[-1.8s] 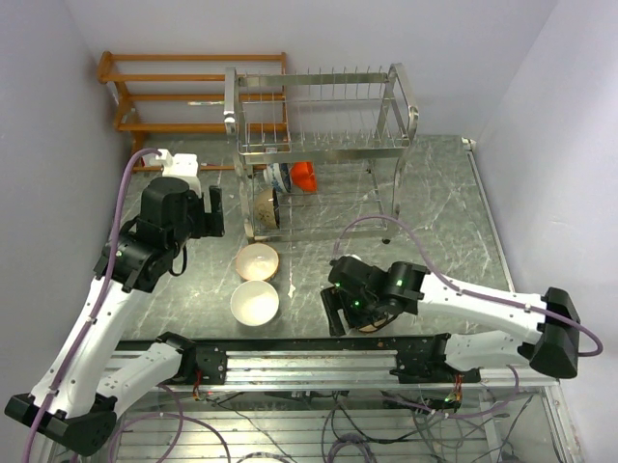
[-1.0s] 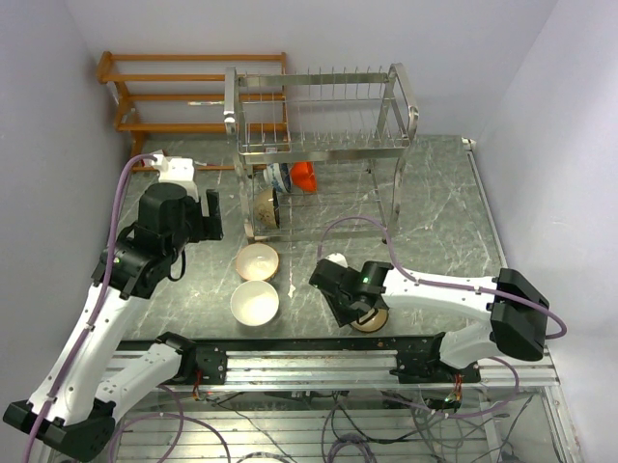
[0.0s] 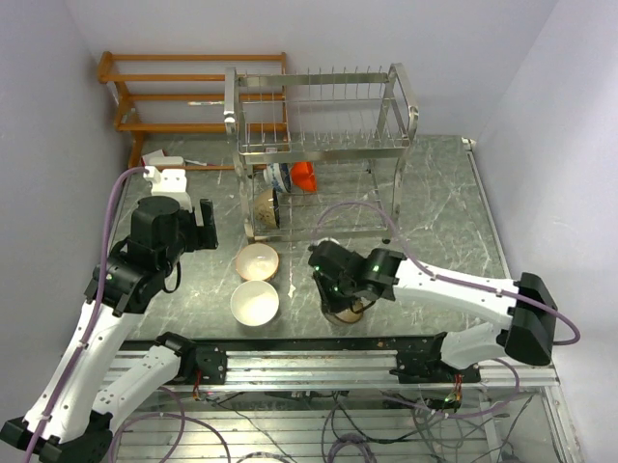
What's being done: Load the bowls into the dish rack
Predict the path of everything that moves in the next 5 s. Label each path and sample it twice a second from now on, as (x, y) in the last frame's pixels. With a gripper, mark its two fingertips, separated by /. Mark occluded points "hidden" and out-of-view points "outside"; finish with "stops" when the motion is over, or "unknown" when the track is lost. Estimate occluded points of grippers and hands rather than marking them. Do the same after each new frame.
brown patterned bowl: (343, 304) (314, 276) (292, 245) (279, 210) (288, 181) (295, 164) (302, 147) (304, 142) (306, 137) (308, 138) (314, 137)
left gripper: (206, 200)/(186, 203) (199, 197)/(180, 201) (197, 193)/(178, 197) (203, 185)/(184, 189) (207, 178)/(188, 182) (210, 177)/(190, 181) (211, 177)/(192, 180) (216, 182)/(196, 185) (221, 186)/(202, 187) (227, 190)/(207, 190) (230, 192)/(210, 192)
right gripper: (327, 313)/(332, 310) (305, 276)/(308, 273) (290, 239)/(292, 236) (284, 200)/(286, 198) (295, 170)/(297, 167) (303, 155)/(305, 152) (310, 142)/(312, 140) (312, 139)/(314, 136) (312, 133)/(314, 130) (314, 134)/(315, 131) (319, 133)/(321, 130)

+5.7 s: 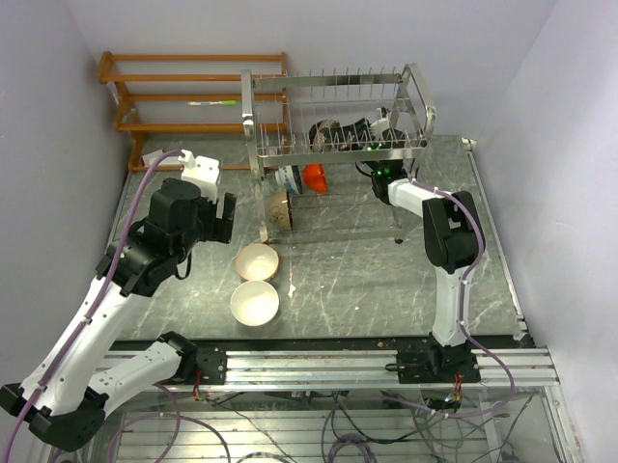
brown patterned bowl: (324, 138) (329, 145) (334, 151) (335, 158) (331, 165) (329, 168) (331, 170) (333, 171) (335, 170) (338, 170) (341, 170)
steel two-tier dish rack: (336, 153) (339, 154) (343, 155) (346, 155) (346, 155) (347, 155) (349, 155) (350, 155) (353, 155) (357, 153) (359, 153)
orange bowl: (315, 176) (317, 178) (320, 179) (322, 179) (322, 179) (322, 179) (323, 179) (324, 179) (327, 179) (330, 178) (332, 178)
blue and white floral bowl: (289, 178) (291, 179) (294, 181) (295, 181) (295, 181) (297, 182) (299, 182) (299, 182) (301, 183) stops
tan speckled bowl: (280, 211) (283, 212) (287, 213) (290, 214) (290, 214) (292, 214) (294, 214) (295, 214) (298, 214) (304, 214) (306, 214)
left gripper: (232, 194)/(211, 194) (236, 190)/(215, 190) (240, 186)/(220, 185) (245, 179)/(226, 179) (249, 171)/(231, 173) (251, 172)/(232, 174) (251, 173)/(233, 175) (250, 173)/(232, 175) (250, 173)/(232, 175) (251, 175)/(233, 176) (254, 174)/(257, 187)
right gripper: (329, 133)/(331, 130) (333, 141)/(335, 138) (337, 149)/(339, 145) (336, 156)/(338, 152) (331, 160)/(332, 157) (330, 162)/(332, 158) (333, 164)/(335, 160) (335, 163)/(337, 160) (337, 163)/(339, 159) (339, 163)/(341, 159) (342, 165)/(344, 160)

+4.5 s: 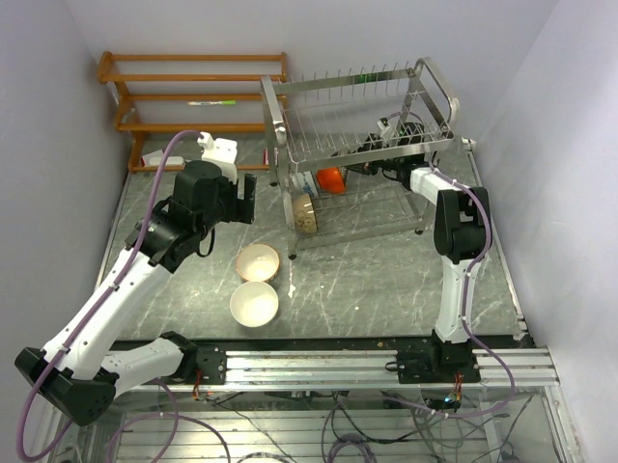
brown patterned bowl: (338, 170) (341, 170) (343, 171) (347, 172) (351, 171) (352, 171) (352, 171) (355, 172) (357, 174) (360, 176) (365, 177)
steel two-tier dish rack: (357, 153) (359, 153) (360, 153) (360, 153) (362, 151) (363, 150) (363, 150) (366, 152) (369, 153) (372, 154) (377, 156)
orange bowl: (330, 178) (332, 178) (332, 178) (333, 178) (334, 175) (336, 174) (337, 174) (339, 175) (341, 176) (344, 178) (348, 179)
blue and white floral bowl: (304, 183) (306, 183) (306, 183) (307, 183) (308, 180) (309, 179) (309, 179) (312, 180) (314, 181) (317, 182) (321, 183)
tan speckled bowl: (304, 214) (306, 214) (307, 214) (308, 213) (309, 211) (309, 210) (309, 210) (312, 211) (315, 212) (316, 213) (320, 214)
left gripper: (251, 175)/(233, 176) (254, 174)/(258, 188) (256, 174)/(280, 198) (255, 175)/(278, 199) (254, 176)/(276, 200) (255, 177)/(276, 201) (256, 177)/(275, 202) (257, 179)/(274, 203) stops
right gripper: (339, 163)/(341, 159) (342, 165)/(344, 160) (347, 169)/(347, 159) (356, 173)/(352, 157) (359, 174)/(355, 156) (355, 171)/(356, 156) (350, 172)/(357, 158) (350, 178)/(359, 163) (352, 175)/(361, 161) (361, 170)/(362, 156) (374, 168)/(362, 152)

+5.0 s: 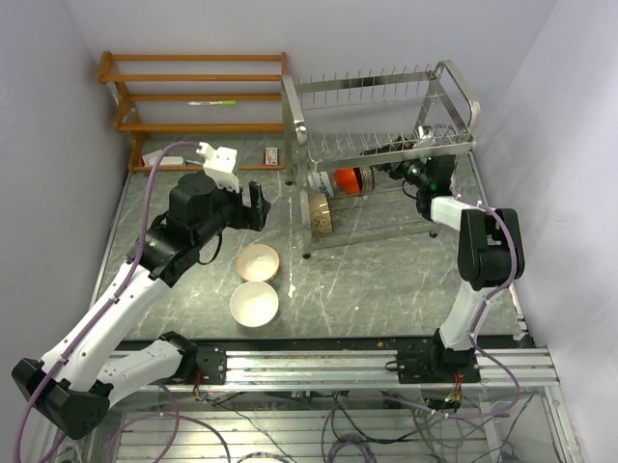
left gripper: (253, 182)/(270, 205) (253, 183)/(270, 206) (252, 183)/(270, 206) (252, 183)/(269, 206) (251, 183)/(269, 206) (237, 187)/(255, 209) (178, 186)/(203, 205) (134, 189)/(166, 205) (128, 193)/(160, 209) (131, 198)/(161, 212) (132, 201)/(161, 215)
right gripper: (374, 168)/(362, 152) (366, 169)/(364, 155) (358, 170)/(366, 157) (352, 180)/(365, 170) (348, 200)/(360, 191) (331, 237)/(340, 228) (285, 264)/(300, 257) (249, 275)/(268, 268) (238, 283)/(256, 275) (240, 284)/(251, 278) (237, 279)/(241, 276)

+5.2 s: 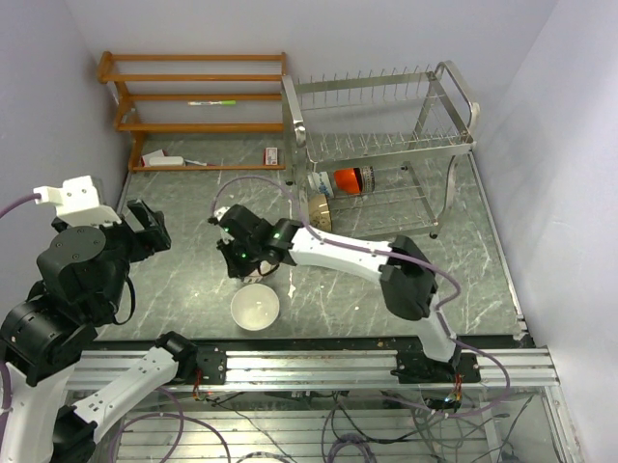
white bowl with dark stripes: (252, 261) (260, 243) (314, 272) (325, 247) (336, 220) (346, 196) (347, 198) (346, 205) (346, 210) stops
left gripper: (132, 201)/(161, 214) (138, 195)/(166, 210) (149, 188)/(175, 204) (156, 184)/(179, 200) (162, 180)/(184, 197) (168, 176)/(188, 194) stops
right gripper: (232, 277)/(237, 274) (244, 253)/(248, 250) (302, 274)/(304, 271) (317, 245)/(320, 241) (333, 214)/(336, 211) (347, 186)/(350, 183) (346, 188)/(349, 185) (345, 195)/(348, 192) (345, 198)/(348, 195) (346, 196)/(350, 196) (350, 188)/(357, 198)

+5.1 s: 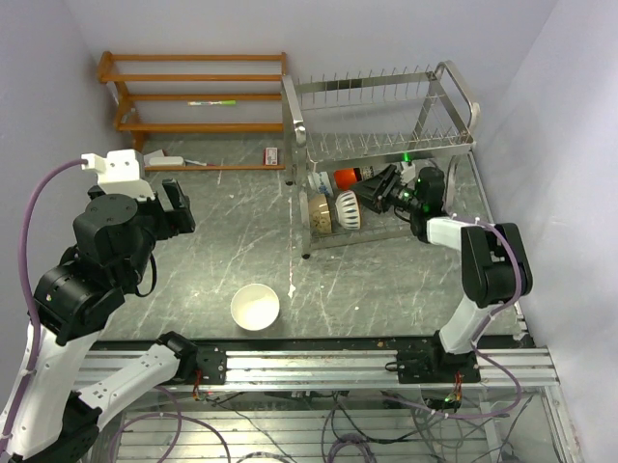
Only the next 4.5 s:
plain white bowl: (255, 307) (255, 307) (255, 307) (255, 307) (255, 307) (255, 307) (255, 307) (265, 301) (297, 281) (332, 258)
left gripper: (168, 180)/(188, 199) (165, 183)/(187, 201) (167, 184)/(189, 202) (142, 182)/(171, 196) (116, 180)/(153, 190) (92, 181)/(135, 188) (84, 190)/(126, 195) (95, 190)/(133, 198) (98, 187)/(136, 195) (111, 177)/(145, 188)
right gripper: (351, 187)/(357, 198) (355, 197)/(366, 208) (368, 216)/(384, 223) (320, 257)/(338, 258) (271, 298)/(291, 293) (236, 331)/(257, 320) (241, 334)/(255, 325) (250, 322)/(255, 319) (279, 292)/(283, 289) (322, 256)/(325, 252)

